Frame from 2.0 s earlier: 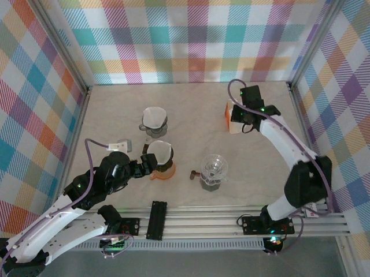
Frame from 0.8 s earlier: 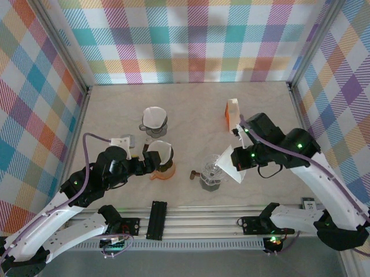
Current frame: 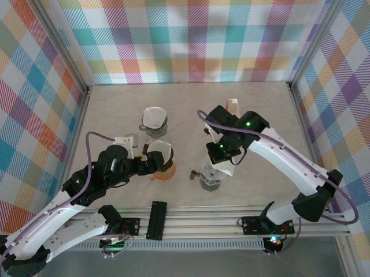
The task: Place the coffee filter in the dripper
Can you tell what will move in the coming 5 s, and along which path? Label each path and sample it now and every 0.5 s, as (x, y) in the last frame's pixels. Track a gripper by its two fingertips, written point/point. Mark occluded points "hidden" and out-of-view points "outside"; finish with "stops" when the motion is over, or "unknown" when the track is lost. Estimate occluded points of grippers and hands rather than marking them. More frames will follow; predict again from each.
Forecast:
white paper coffee filter: (222, 163) (218, 163) (217, 164) (215, 164) (214, 164) stops
robot's left gripper: (144, 157)/(163, 155) (146, 158)/(165, 156) (152, 157)/(171, 156) (175, 157)/(188, 158) (183, 158)/(199, 160) (184, 159)/(197, 160) (186, 158)/(198, 159) (189, 160)/(200, 161) (190, 162)/(201, 162) (194, 165)/(202, 165) (194, 165)/(203, 165)
robot's right gripper: (213, 159)/(214, 159) (208, 161)/(210, 161) (202, 159)/(215, 155) (214, 157)/(230, 153) (227, 168)/(243, 165) (223, 168)/(236, 164) (222, 159)/(231, 157) (226, 160)/(228, 159) (225, 160)/(225, 160) (220, 162)/(232, 157) (214, 165)/(231, 159)

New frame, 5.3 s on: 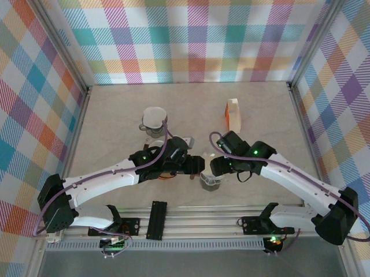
robot's left gripper: (194, 165)/(204, 165) (195, 166)/(204, 166) (193, 164)/(204, 164) (196, 162)/(203, 162) (194, 164)/(201, 164) (194, 164)/(202, 164) (194, 164)/(202, 164) (194, 164)/(202, 164) (193, 163)/(203, 163) (167, 150)/(179, 148) (124, 139)/(130, 133)
robot's right gripper: (215, 168)/(232, 163) (213, 169)/(229, 165) (213, 171)/(229, 167) (213, 171)/(229, 167) (211, 164)/(228, 160) (212, 170)/(229, 166) (212, 164)/(229, 160) (212, 168)/(229, 164) (218, 157)/(236, 153) (223, 158)/(241, 154) (223, 161)/(241, 157)

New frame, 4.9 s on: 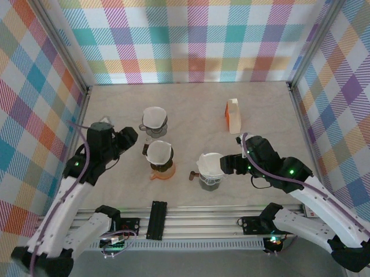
grey dripper with paper liner: (154, 122) (154, 122) (154, 122) (160, 123) (166, 124) stops
robot's left gripper: (126, 139)/(134, 132) (132, 136)/(132, 136) (142, 134)/(142, 134) (154, 132)/(155, 132) (156, 133)/(156, 133) (138, 120)/(142, 116) (127, 136)/(134, 129) (126, 159)/(134, 150) (105, 141)/(123, 132) (110, 144)/(129, 140) (112, 142)/(131, 138)
robot's right gripper: (223, 161)/(241, 157) (224, 159)/(242, 156) (222, 155)/(241, 152) (222, 154)/(241, 151) (224, 155)/(243, 152) (232, 156)/(252, 155) (230, 157)/(252, 155) (233, 157)/(255, 155) (233, 158)/(255, 156) (236, 157)/(259, 155) (241, 149)/(264, 150)

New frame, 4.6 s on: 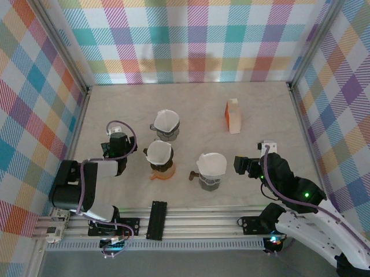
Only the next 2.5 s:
robot's right gripper: (238, 156)/(261, 155) (240, 145)/(264, 146) (251, 139)/(273, 141) (245, 135)/(265, 135) (245, 132)/(264, 132) (245, 131)/(264, 131)

